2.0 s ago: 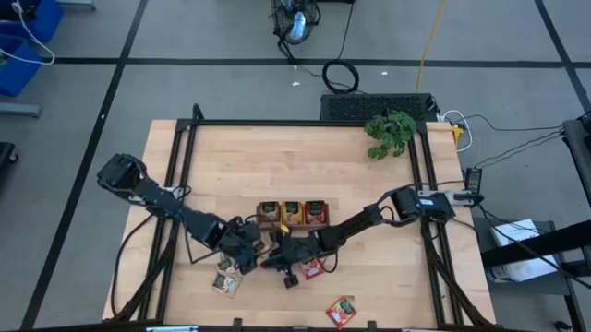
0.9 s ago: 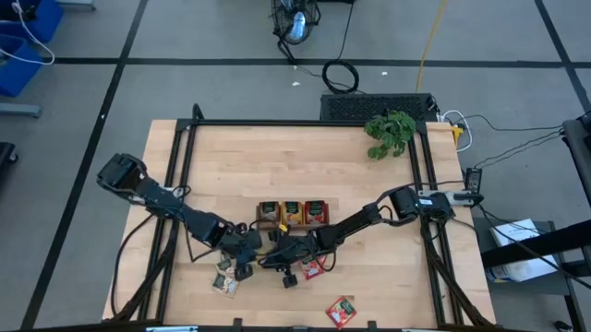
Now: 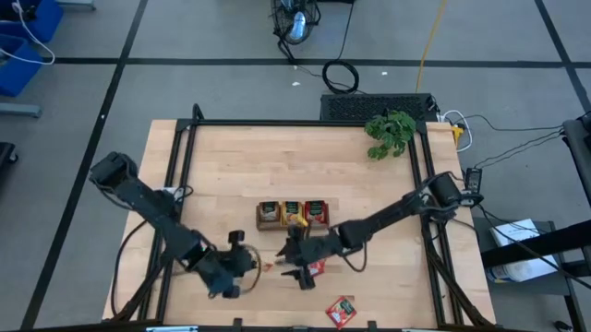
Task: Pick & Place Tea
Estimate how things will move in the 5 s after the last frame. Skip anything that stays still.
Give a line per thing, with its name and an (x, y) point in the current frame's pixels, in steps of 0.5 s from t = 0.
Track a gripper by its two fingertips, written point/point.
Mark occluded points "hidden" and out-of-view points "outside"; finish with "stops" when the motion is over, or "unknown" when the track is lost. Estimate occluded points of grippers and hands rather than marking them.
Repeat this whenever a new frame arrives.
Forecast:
yellow tea bag: (262, 266) (266, 258) (269, 257) (268, 255) (269, 257) (270, 262) (269, 260) (270, 260) (271, 257) (272, 254) (274, 254)
robot's left gripper: (257, 266)/(257, 267) (263, 260)/(263, 260) (268, 257)/(268, 257) (269, 254)/(269, 254) (257, 252)/(258, 262) (262, 259)/(263, 279) (261, 255)/(262, 270) (262, 262)/(262, 262) (263, 257)/(263, 257) (266, 254)/(266, 254) (268, 252)/(268, 252)
robot's right gripper: (278, 275)/(275, 258) (274, 265)/(273, 249) (277, 264)/(277, 250) (276, 254)/(275, 253) (279, 249)/(279, 249) (275, 258)/(275, 257) (273, 258)/(273, 257) (273, 257)/(273, 257) (282, 253)/(281, 243) (275, 257)/(275, 243) (271, 257)/(270, 246)

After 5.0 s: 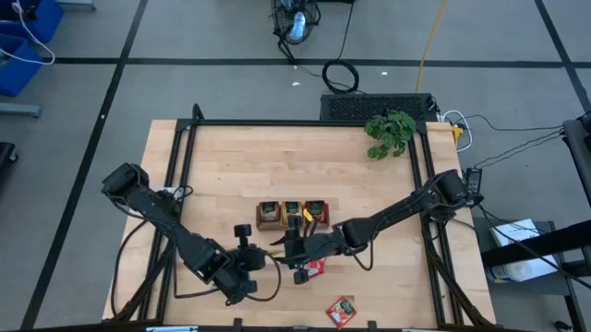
yellow tea bag: (274, 254) (275, 255) (272, 251) (287, 218) stops
robot's left gripper: (268, 252)/(268, 252) (269, 250)/(269, 250) (262, 253)/(262, 266) (237, 251)/(240, 268) (233, 234)/(239, 249) (234, 236)/(240, 251) (236, 241)/(242, 257) stops
robot's right gripper: (271, 257)/(270, 246) (271, 259)/(271, 258) (272, 250)/(272, 250) (286, 218)/(286, 218) (290, 203)/(290, 203) (290, 205)/(290, 205) (291, 207)/(291, 207) (289, 209)/(289, 209) (290, 208)/(290, 208) (290, 212)/(291, 204) (292, 212)/(293, 201)

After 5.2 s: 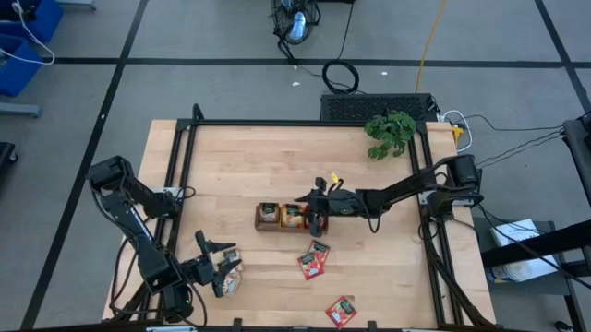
robot's left gripper: (238, 244)/(243, 260) (252, 240)/(254, 255) (246, 235)/(248, 249) (211, 259)/(215, 273) (218, 248)/(222, 260) (221, 257)/(224, 268) (220, 258)/(223, 268) (223, 258)/(224, 262) (228, 258)/(228, 258) (216, 264)/(219, 276) (215, 262)/(221, 275)
robot's right gripper: (292, 211)/(294, 201) (324, 218)/(324, 212) (329, 226)/(329, 225) (324, 247)/(324, 247) (321, 243)/(321, 243) stops

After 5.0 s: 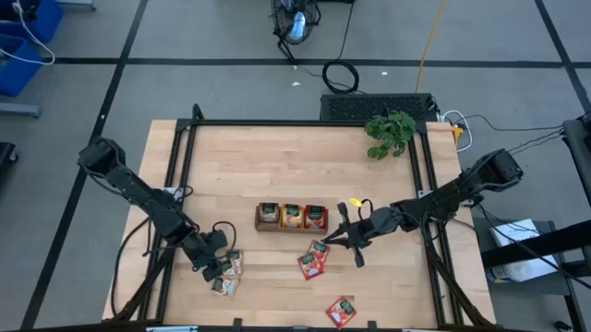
beige tea bag: (227, 269) (227, 269) (229, 270) (232, 272) (236, 275) (236, 269) (239, 242) (255, 221) (267, 225) (271, 225) (271, 223)
beige tea bag: (234, 262) (234, 262) (234, 262) (236, 263) (240, 267) (241, 264) (237, 249) (235, 251) hidden hidden hidden
robot's left gripper: (215, 262)/(221, 275) (217, 267)/(220, 277) (221, 266)/(224, 276) (220, 263)/(224, 272) (225, 268)/(227, 276) (227, 265)/(227, 265) (237, 234)/(237, 234) (251, 215)/(251, 215) (258, 224)/(258, 224) (264, 224)/(264, 224) (264, 224)/(264, 224)
robot's right gripper: (321, 242)/(321, 242) (321, 242)/(321, 242) (321, 242)/(321, 242) (321, 242)/(321, 242) (321, 242)/(321, 242) (320, 241)/(320, 241) (319, 237)/(319, 237) (284, 234)/(283, 221) (273, 227)/(274, 215) (275, 231)/(275, 220) (275, 224)/(275, 218)

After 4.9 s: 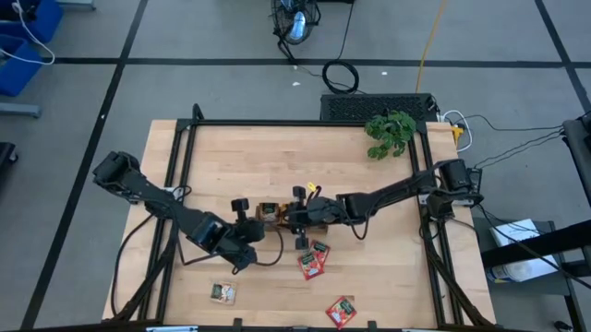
robot's left gripper: (264, 224)/(264, 224) (265, 223)/(265, 223) (257, 225)/(257, 230) (241, 242)/(241, 246) (252, 283)/(252, 284) (230, 237)/(230, 237) (224, 237)/(224, 238) stops
robot's right gripper: (275, 224)/(275, 217) (273, 223)/(273, 222) (272, 222)/(272, 222) (274, 213)/(274, 213) (273, 213)/(273, 213) (273, 214)/(273, 214) (271, 211)/(271, 211) (270, 214)/(270, 214) (271, 215)/(271, 215) (270, 215)/(271, 204) (274, 223)/(274, 215)

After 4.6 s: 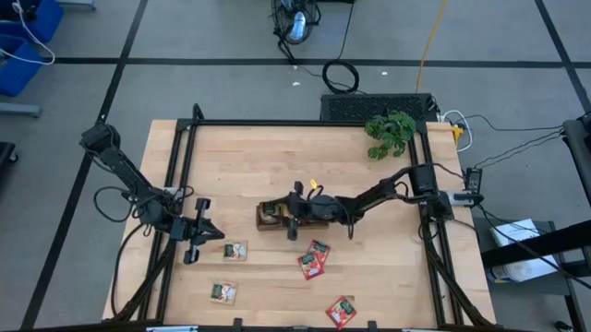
robot's left gripper: (225, 238)/(225, 239) (226, 239)/(225, 240) (228, 244)/(227, 245) (237, 244)/(236, 245) (240, 246)/(239, 247) (244, 236)/(243, 237) stops
robot's right gripper: (268, 214)/(270, 203) (280, 223)/(280, 220) (310, 215)/(310, 215) (312, 229)/(312, 229) (315, 239)/(315, 239) (311, 265)/(311, 265) (308, 264)/(306, 258) (309, 258)/(308, 246) stops

